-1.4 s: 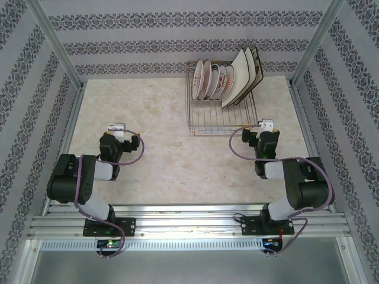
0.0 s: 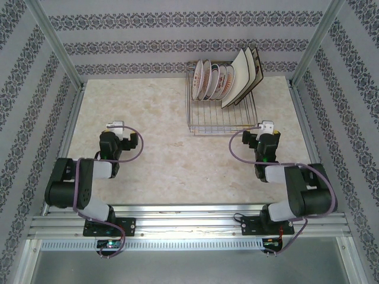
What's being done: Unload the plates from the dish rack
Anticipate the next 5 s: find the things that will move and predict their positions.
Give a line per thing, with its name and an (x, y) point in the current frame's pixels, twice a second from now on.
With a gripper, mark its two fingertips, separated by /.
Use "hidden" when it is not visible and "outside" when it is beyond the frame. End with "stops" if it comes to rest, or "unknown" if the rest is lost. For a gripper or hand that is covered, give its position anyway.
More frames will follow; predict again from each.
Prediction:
orange sunburst plate: (197, 80) (197, 80) (197, 80) (197, 80) (197, 80) (197, 80) (197, 80) (197, 80) (197, 80) (191, 65) (184, 81)
robot's left gripper: (113, 131)/(133, 132) (107, 119)/(128, 116) (114, 109)/(135, 105) (114, 119)/(135, 115) (113, 117)/(134, 114) (112, 117)/(133, 113) (110, 117)/(131, 113) stops
robot's right gripper: (249, 128)/(270, 131) (264, 122)/(286, 129) (245, 91)/(268, 95) (205, 79)/(227, 79) (192, 80)/(208, 81) (189, 80)/(204, 81) (192, 81)/(200, 82) (202, 81)/(203, 81) (202, 80)/(203, 80) (204, 62)/(205, 62) (202, 80)/(203, 80)

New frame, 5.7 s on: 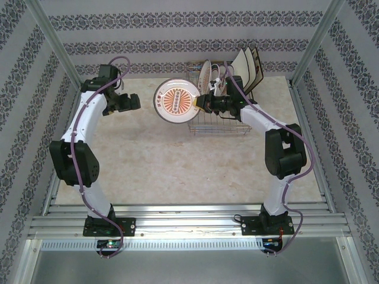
orange sunburst plate: (177, 101) (175, 99) (171, 100) (169, 100) (154, 99) (127, 102) (112, 108) (107, 105) stops
robot's left gripper: (115, 111)/(136, 107) (144, 102)/(157, 97) (152, 102)/(156, 99) (154, 102)/(155, 102) (143, 103)/(143, 103) (108, 109)/(108, 108) (99, 117)/(99, 116) (97, 115)/(98, 114) (95, 110)/(95, 110) (96, 119)/(98, 114) (93, 125)/(101, 115)
robot's right gripper: (194, 104)/(194, 104) (192, 103)/(192, 104) (187, 103)/(187, 103) (185, 101)/(190, 105) (203, 99)/(221, 102) (238, 114)/(260, 113) (241, 118)/(264, 117) stops

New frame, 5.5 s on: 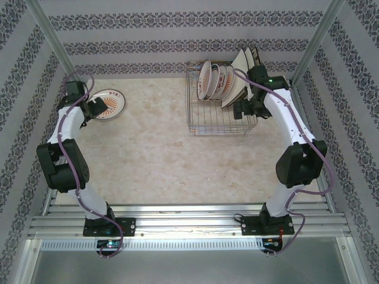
orange sunburst plate: (205, 80) (205, 80) (205, 80) (205, 80) (205, 80) (205, 80) (204, 80) (204, 78) (207, 71) (207, 69) (204, 90)
robot's left gripper: (84, 120)/(101, 108) (111, 113)/(133, 109) (114, 112)/(136, 111) stops
robot's right gripper: (240, 117)/(262, 115) (228, 105)/(251, 103) (213, 95)/(234, 92) (206, 85)/(223, 85) (204, 84)/(214, 83) (206, 80)/(212, 80) (208, 81)/(211, 81) (210, 80)/(211, 80) (216, 68)/(217, 68) (216, 69)/(217, 69) (218, 97)/(218, 97)

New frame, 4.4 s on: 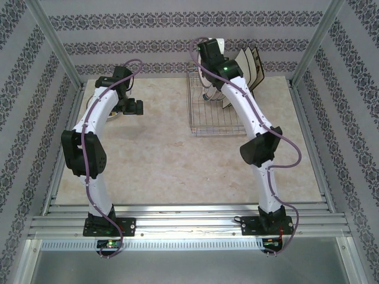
orange sunburst plate: (207, 64) (206, 87) (198, 99) (189, 99) (176, 98) (170, 96) (159, 96) (140, 96) (119, 99) (107, 102) (102, 104)
robot's left gripper: (116, 114)/(137, 114) (116, 113)/(137, 113) (123, 113)/(144, 111) (153, 100)/(165, 95) (158, 100)/(165, 96) (160, 99)/(161, 99) (155, 100)/(155, 100) (126, 104)/(126, 103) (104, 105)/(105, 104) (98, 113)/(99, 112) (93, 113)/(93, 112)
robot's right gripper: (217, 64)/(218, 64) (221, 91)/(222, 91) (212, 104)/(212, 105) (204, 102)/(204, 102) (189, 103)/(189, 104) (189, 101)/(189, 102) (199, 95)/(215, 101) (243, 110)/(266, 109) (247, 116)/(270, 116) (246, 118)/(268, 117) (244, 118)/(266, 117)

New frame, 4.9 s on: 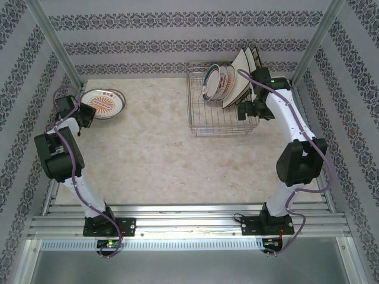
robot's left gripper: (93, 112)/(93, 111) (94, 113)/(95, 112) (94, 116)/(95, 110) (86, 120)/(90, 113) (92, 110)/(111, 102) (112, 112)/(133, 111) (114, 118)/(135, 117) (115, 120)/(136, 118) (115, 117)/(137, 116) stops
robot's right gripper: (244, 118)/(267, 117) (239, 119)/(261, 117) (235, 116)/(257, 113) (233, 115)/(255, 112) (231, 110)/(252, 108) (214, 83)/(235, 82) (212, 81)/(226, 80) (212, 81)/(220, 82) (213, 78)/(217, 79) (217, 79)/(218, 79) (224, 66)/(225, 66)

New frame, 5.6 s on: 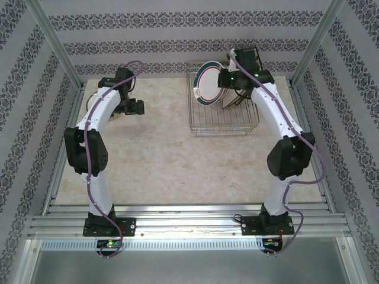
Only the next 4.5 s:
green-rimmed white plate: (210, 83) (196, 102) (196, 105) (190, 104) (184, 102) (169, 100) (147, 98) (126, 97) (104, 96) (105, 100)
robot's left gripper: (117, 115)/(138, 114) (120, 114)/(141, 113) (147, 110)/(163, 106) (161, 104)/(171, 101) (166, 103)/(168, 102) (168, 103)/(168, 103) (150, 101)/(151, 101) (116, 104)/(116, 104) (96, 106)/(96, 106) (97, 109)/(97, 109)
robot's right gripper: (221, 79)/(222, 79) (210, 100)/(210, 100) (209, 104)/(209, 104) (198, 102)/(198, 102) (195, 100)/(195, 100) (193, 97)/(201, 105) (217, 93)/(235, 99) (252, 113)/(275, 115) (252, 115)/(275, 116) (247, 115)/(269, 116)

